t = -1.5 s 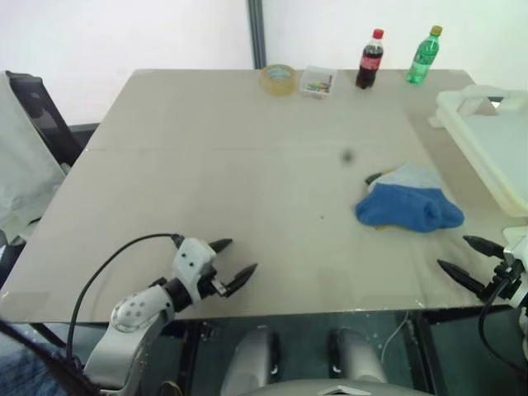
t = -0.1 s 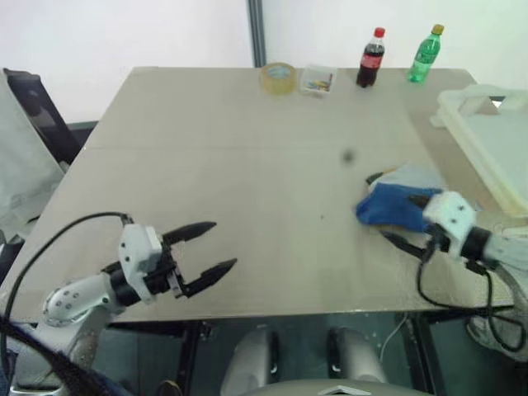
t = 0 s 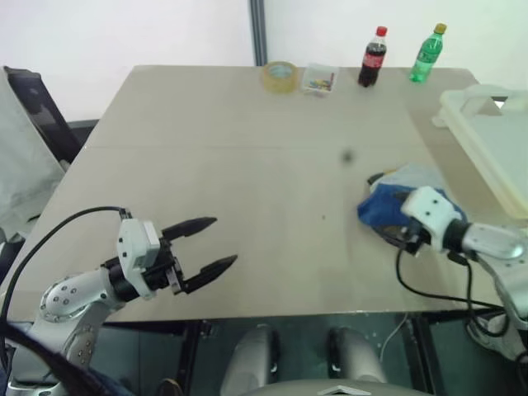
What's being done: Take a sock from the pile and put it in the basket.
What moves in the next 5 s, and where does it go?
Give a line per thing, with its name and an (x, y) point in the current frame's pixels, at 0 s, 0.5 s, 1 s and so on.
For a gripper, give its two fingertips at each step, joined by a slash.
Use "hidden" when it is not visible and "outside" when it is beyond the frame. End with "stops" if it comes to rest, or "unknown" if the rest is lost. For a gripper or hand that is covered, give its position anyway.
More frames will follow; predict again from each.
blue sock: (399, 210) (396, 209) (394, 208) (392, 208) (392, 208) (372, 208) (347, 209) (303, 205) (290, 181) (324, 195) (278, 192)
blue sock: (419, 205) (417, 204) (415, 203) (413, 202) (413, 202) (411, 201) (408, 200) stops
left gripper: (218, 219)/(238, 255) (221, 217)/(242, 254) (224, 216)/(246, 253) (227, 215)/(248, 253) (227, 217)/(249, 253) (226, 217)/(248, 254) (226, 217)/(248, 253) (222, 223)/(244, 258) (188, 216)/(216, 249) (191, 213)/(219, 245) (196, 210)/(222, 242)
right gripper: (370, 226)/(394, 195) (362, 220)/(382, 189) (354, 215)/(370, 183) (348, 210)/(361, 182) (348, 209)/(356, 198) (329, 207)/(334, 202) (302, 208)/(306, 203) (261, 208)/(264, 204) (285, 152)/(287, 148) (341, 206)/(342, 202) (291, 193)/(293, 189)

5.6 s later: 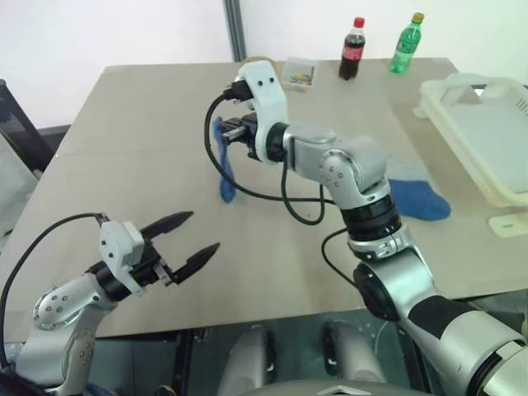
blue sock: (224, 163) (281, 195) (276, 191) (259, 182) (243, 183) (254, 180) (289, 186) (290, 187) (291, 189) (292, 188) (295, 178)
blue sock: (407, 200) (407, 200) (407, 200) (407, 200) (407, 200) (407, 200) (407, 200) (412, 198) (416, 197) stops
left gripper: (194, 212)/(220, 243) (196, 211)/(222, 242) (206, 206)/(230, 237) (206, 206)/(230, 236) (204, 206)/(229, 236) (204, 205)/(229, 235) (206, 199)/(231, 230) stops
right gripper: (221, 130)/(223, 125) (303, 198)/(304, 194) (280, 166)/(281, 161) (254, 156)/(256, 152) (247, 166)/(249, 161) (272, 170)/(274, 166) (310, 193)/(312, 189) (301, 191)/(303, 187) (291, 190)/(295, 184) (286, 193)/(298, 180) (287, 187)/(312, 167)

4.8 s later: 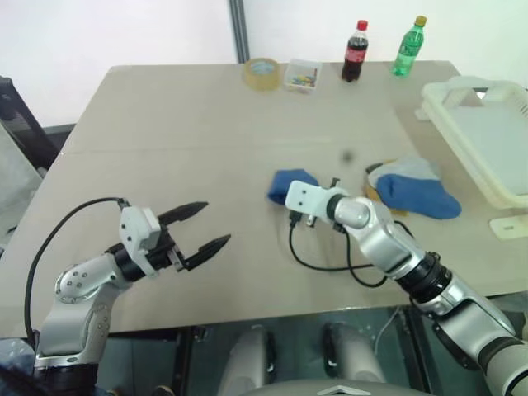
blue sock: (294, 187) (297, 165) (297, 177) (297, 188) (301, 191) (301, 191) (297, 192) (295, 205) (296, 211) (297, 216) (296, 218)
left gripper: (209, 203)/(231, 234) (208, 199)/(231, 230) (209, 197)/(232, 227) (210, 195)/(233, 224) (217, 189)/(239, 220) (251, 162)/(276, 184) (258, 172)/(281, 187) (261, 200)/(284, 222) (258, 214)/(278, 240) (253, 224)/(270, 253) (251, 226)/(266, 257)
right gripper: (289, 197)/(312, 180) (285, 171)/(312, 148) (301, 186)/(325, 168) (316, 202)/(337, 187) (301, 198)/(321, 175) (317, 186)/(336, 167) (319, 189)/(338, 172) (318, 212)/(337, 194) (324, 215)/(338, 202) (332, 212)/(338, 206) (330, 214)/(333, 210)

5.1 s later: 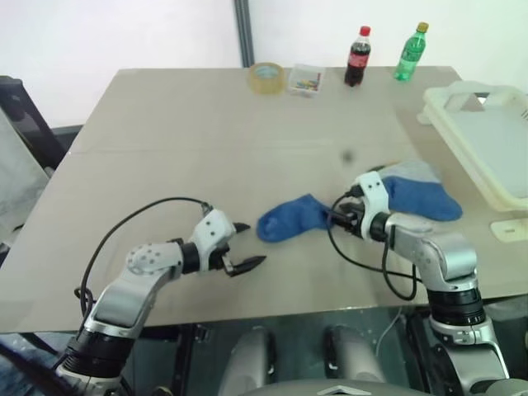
blue sock: (296, 218) (300, 224) (305, 233) (306, 235) (306, 235) (306, 235) (305, 235) (304, 235) stops
blue sock: (422, 198) (422, 198) (422, 198) (422, 198) (422, 198) (414, 192) (384, 177) (344, 173) (304, 168) (298, 172) (301, 183)
left gripper: (251, 226)/(266, 257) (251, 225)/(266, 257) (250, 228)/(264, 259) (247, 188)/(263, 220) (250, 175)/(267, 209) (252, 176)/(268, 211) (249, 178)/(266, 212) (239, 181)/(258, 213) (230, 184)/(250, 214) stops
right gripper: (328, 215)/(332, 210) (336, 227)/(339, 223) (343, 244)/(350, 236) (373, 210)/(385, 194) (387, 188)/(394, 178) (384, 176)/(387, 171) (360, 158)/(363, 153) (325, 154)/(328, 149) (289, 150)/(292, 145) (281, 153)/(290, 143) (283, 158)/(299, 143)

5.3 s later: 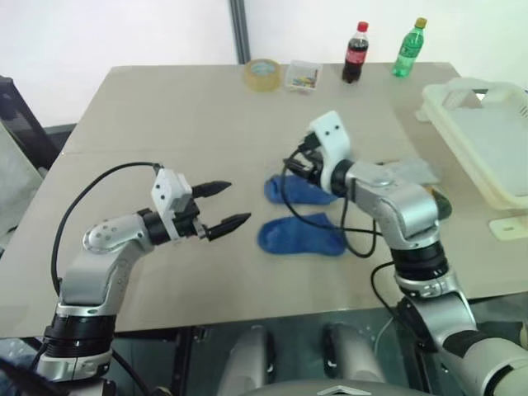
blue sock: (302, 189) (305, 188) (309, 188) (310, 188) (310, 188) (312, 185) (317, 206) (314, 228) (312, 231) stops
left gripper: (232, 183)/(252, 214) (244, 169)/(268, 187) (252, 170)/(275, 188) (262, 175)/(277, 188) (272, 181)/(277, 186) (278, 184)/(280, 187) (278, 201)/(280, 205) (275, 221)/(277, 225) (274, 222)/(276, 225) (272, 227)/(275, 230) (267, 228)/(270, 231)
right gripper: (284, 161)/(304, 144) (334, 188)/(353, 170) (337, 198)/(354, 185) (338, 200)/(350, 192) (339, 200)/(344, 196) (344, 193)/(347, 190) (352, 211)/(354, 208) (351, 239)/(353, 236) (349, 242)/(352, 238) (350, 241)/(354, 236) (333, 221)/(347, 207)

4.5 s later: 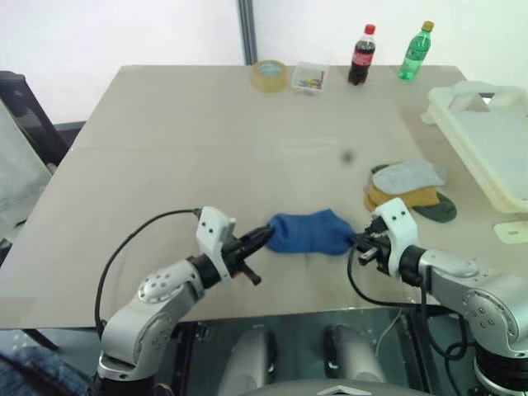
blue sock: (311, 231) (308, 232) (304, 233) (302, 233) (301, 232) (299, 232) (301, 231) (303, 230) (303, 232) (306, 233) (309, 232)
left gripper: (272, 227)/(275, 230) (266, 229)/(270, 231) (261, 231)/(277, 244) (260, 229)/(277, 243) (262, 224)/(271, 232) (263, 219)/(266, 221) (274, 207)/(271, 214) (283, 197)/(276, 209) (279, 209)/(274, 219) (274, 224)/(276, 229) (283, 214)/(282, 226)
right gripper: (350, 241)/(354, 236) (332, 219)/(346, 205) (314, 217)/(331, 202) (306, 219)/(322, 206) (304, 224)/(317, 214) (302, 229)/(312, 223) (302, 227)/(312, 222) (304, 225)/(313, 221) (306, 225)/(315, 220) stops

